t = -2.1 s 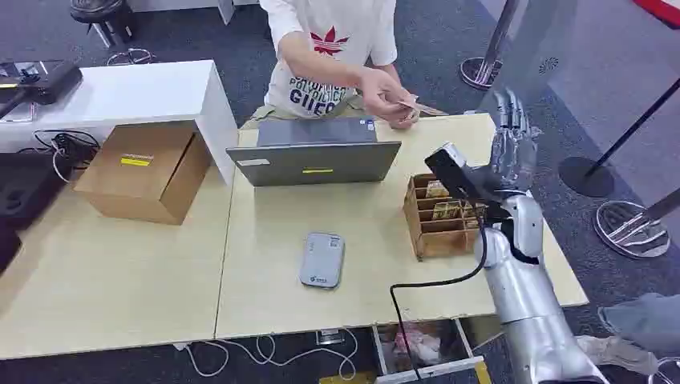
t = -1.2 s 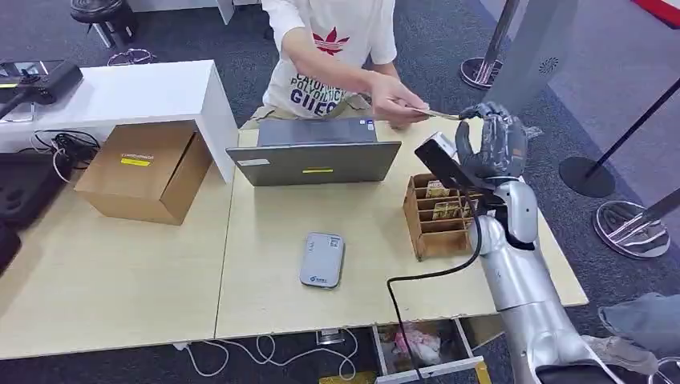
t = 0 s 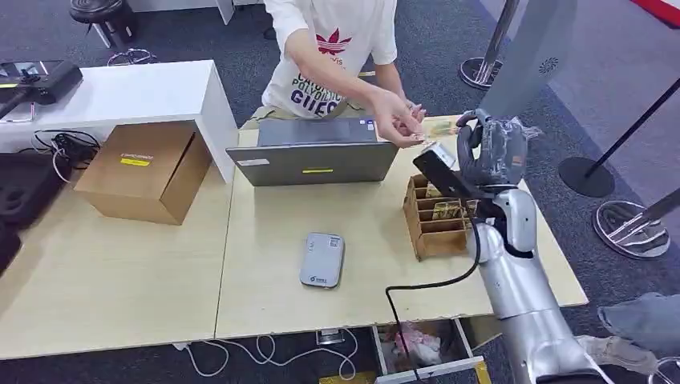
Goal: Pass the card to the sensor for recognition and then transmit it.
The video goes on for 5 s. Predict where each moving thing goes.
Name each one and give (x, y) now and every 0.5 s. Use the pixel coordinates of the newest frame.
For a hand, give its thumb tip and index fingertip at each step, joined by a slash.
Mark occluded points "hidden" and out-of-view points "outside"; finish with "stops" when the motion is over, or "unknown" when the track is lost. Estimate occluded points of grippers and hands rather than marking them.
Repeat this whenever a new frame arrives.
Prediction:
tan printed card: (439, 129) (428, 127) (417, 124) (431, 124) (437, 130) (438, 128) (440, 128) (442, 127) (442, 127) (443, 126) (430, 132)
robot hand: (465, 128)/(458, 122) (452, 134)/(462, 107) (439, 139)/(465, 92) (436, 154)/(475, 81) (440, 155)/(473, 85) (449, 140)/(455, 121) (450, 136)/(454, 121) (451, 132)/(453, 122) (452, 132)/(451, 123) (452, 132)/(451, 122) (441, 137)/(437, 126)
human hand on the left: (420, 130)/(423, 139) (410, 125)/(411, 134) (401, 120)/(398, 129) (418, 114)/(414, 123) (420, 121)/(420, 129) (422, 121)/(420, 128) (425, 121)/(423, 129) (429, 121)/(426, 129) (407, 111)/(405, 121) (352, 85)/(348, 96) (332, 83)/(327, 95)
human hand on the right: (415, 107)/(423, 112) (409, 108)/(417, 113) (403, 108)/(411, 115) (402, 109)/(407, 119) (407, 108)/(414, 115) (408, 108)/(414, 116) (406, 109)/(411, 117) (404, 109)/(408, 119) (400, 107)/(401, 116) (389, 101)/(386, 110) (358, 95)/(353, 105)

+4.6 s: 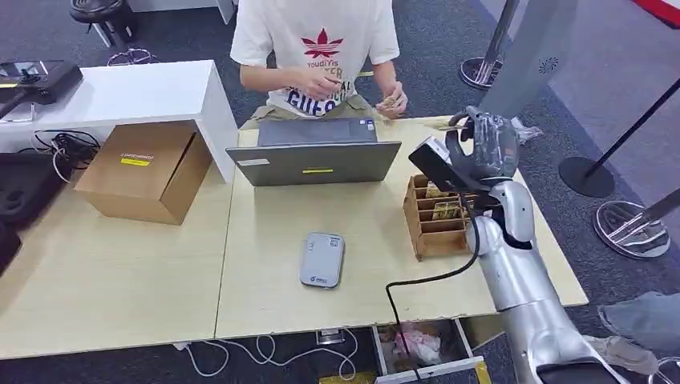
tan printed card: (443, 126) (427, 133) (409, 142) (390, 156) (373, 167) (362, 179) (351, 191) (336, 205) (323, 220) (320, 232) (318, 241)
robot hand: (452, 132)/(450, 122) (439, 138)/(434, 127) (424, 146)/(417, 133) (405, 158)/(398, 146) (387, 168)/(380, 156) (374, 180)/(365, 169) (363, 192)/(353, 181) (348, 204)/(338, 194) (334, 218)/(324, 208) (331, 231)/(322, 221) (330, 242)/(320, 232)
human hand on the left: (341, 80)/(337, 91) (330, 84)/(324, 97) (321, 88)/(315, 101) stops
human hand on the right: (387, 100)/(382, 108) (351, 93)/(346, 105) (322, 88)/(317, 102) (323, 88)/(317, 103) (323, 88)/(317, 104) (324, 90)/(317, 105) stops

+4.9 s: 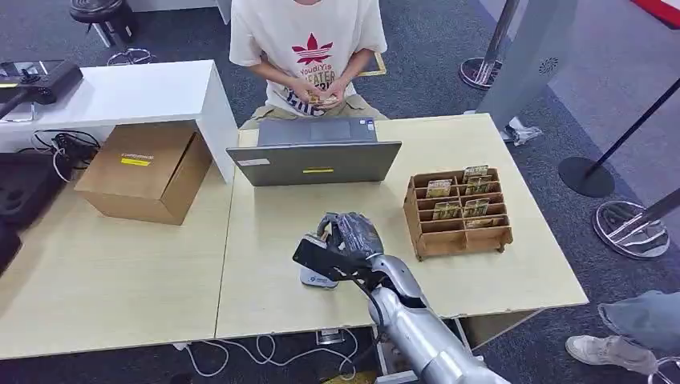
tan printed card: (318, 241) hidden hidden hidden hidden hidden (338, 187) (368, 160) (419, 134) (459, 118) (465, 113)
robot hand: (329, 241)/(320, 231) (332, 247)/(323, 238) (334, 252)/(326, 244) (334, 254)/(325, 245) (333, 254)/(324, 245) (338, 223)/(330, 213) (350, 189)/(342, 178) (381, 163)/(375, 151) (431, 140)/(427, 127) (468, 125)/(464, 113) (472, 121)/(468, 109)
human hand on the right: (324, 94)/(320, 106) (324, 94)/(320, 106) (324, 94)/(320, 106) (324, 95)/(320, 106) (324, 95)/(320, 106) (323, 95)/(319, 106) (323, 95)/(318, 106) (323, 95)/(319, 107) (332, 92)/(328, 105) (352, 79)/(347, 102) (401, 81)/(400, 103)

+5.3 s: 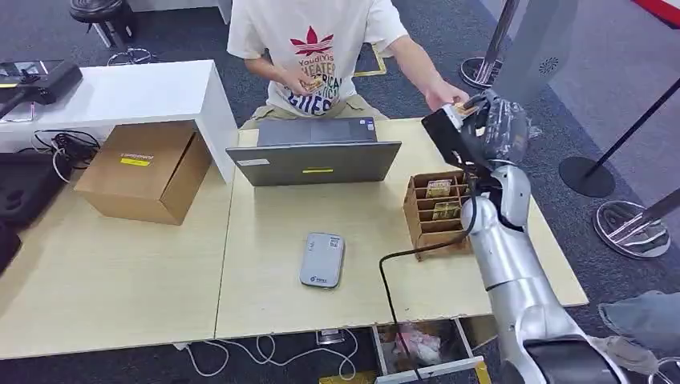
tan printed card: (463, 108) (405, 102) (346, 97) (312, 98) (316, 97) (331, 104) (316, 97) (304, 93) (299, 95) (301, 97) (316, 100)
robot hand: (469, 118)/(464, 106) (465, 127)/(473, 93) (461, 136)/(482, 80) (453, 146)/(476, 82) (433, 150)/(447, 93) (419, 155)/(440, 88) (412, 158)/(433, 92) (403, 166)/(421, 102) (395, 173)/(405, 118) (401, 176)/(403, 137) (417, 198)/(422, 167)
human hand on the left: (316, 81)/(310, 93) (313, 83)/(307, 96) (311, 86)/(305, 98) (307, 89)/(301, 104) (310, 93)/(305, 107) (312, 90)/(310, 104) (294, 40)/(288, 42) (284, 11)/(276, 5) (287, 12)/(286, 12) (291, 29)/(300, 38) (311, 94)/(311, 108)
human hand on the right: (457, 100)/(463, 104) (406, 96)/(409, 103) (356, 92)/(355, 101) (324, 88)/(322, 100) (321, 89)/(323, 107) (336, 97)/(333, 111) (321, 94)/(317, 107) (311, 92)/(306, 104) (308, 93)/(299, 104) (308, 94)/(294, 105) (320, 95)/(316, 109)
bystander's hand: outside outside outside outside outside (179, 57)/(192, 59) (256, 81)/(264, 89) (302, 94)/(307, 108) (290, 85)/(298, 105) (248, 55)/(259, 84) outside

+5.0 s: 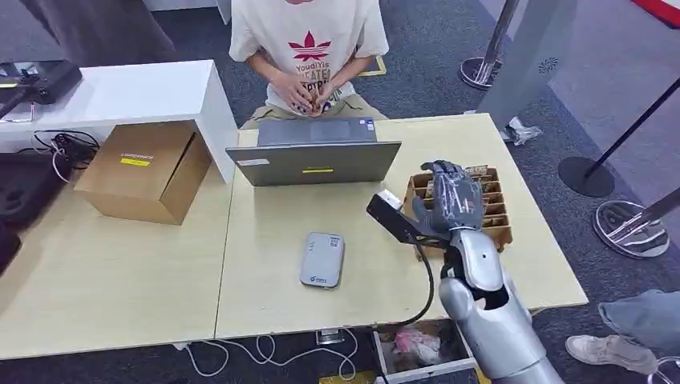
robot hand: (417, 198)/(422, 167) (437, 205)/(440, 187) (449, 205)/(454, 188) (450, 210)/(469, 182) (456, 212)/(463, 193) (456, 213)/(462, 198) (459, 211)/(471, 191) (462, 210)/(481, 183) (467, 209)/(487, 182) (473, 210)/(491, 185) (475, 205)/(494, 180)
bystander's hand: outside (143, 21)/(152, 29) outside (107, 12)/(100, 22) outside outside outside outside outside outside outside

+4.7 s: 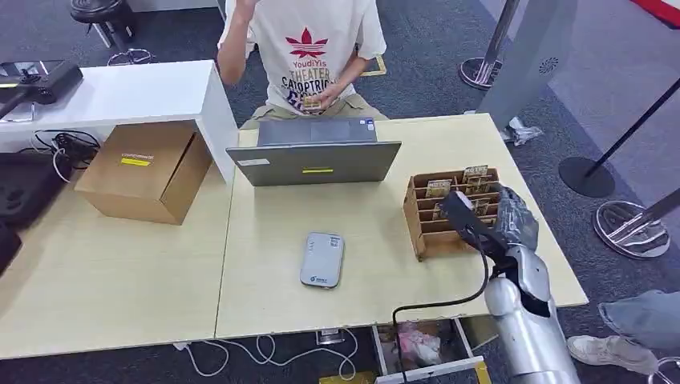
tan printed card: (310, 104) (311, 103) (311, 102) (311, 102) (312, 102) (312, 102) (312, 103) (313, 105) (316, 103) (317, 96) (318, 90)
wooden card organizer: (458, 213) (458, 213) (458, 213) (458, 213) (455, 220) (452, 226) stops
yellow-green printed card: (478, 186) (478, 186) (478, 186) (478, 186) hidden hidden hidden hidden hidden hidden (499, 136)
robot hand: (476, 210)/(493, 186) (475, 202)/(495, 177) (474, 194)/(497, 168) (475, 193)/(489, 170) (479, 192)/(486, 176) (481, 191)/(483, 178) (480, 188)/(482, 175) (482, 172)/(482, 157) (482, 163)/(483, 149) (489, 154)/(492, 140) (503, 140)/(511, 125)
human hand on the left: outside outside outside (259, 5)/(264, 2) outside outside (266, 41)/(278, 51) (290, 79)/(292, 89) (307, 93)/(306, 105) (314, 91)/(311, 103) (316, 84)/(315, 97)
human hand on the right: (311, 99)/(311, 110) (312, 98)/(312, 109) (312, 97)/(313, 108) (312, 97)/(313, 108) (312, 97)/(314, 108) (313, 97)/(315, 109) (314, 97)/(315, 109) (315, 99)/(315, 111) (317, 96)/(319, 108) (323, 88)/(320, 102) (322, 84)/(319, 99)

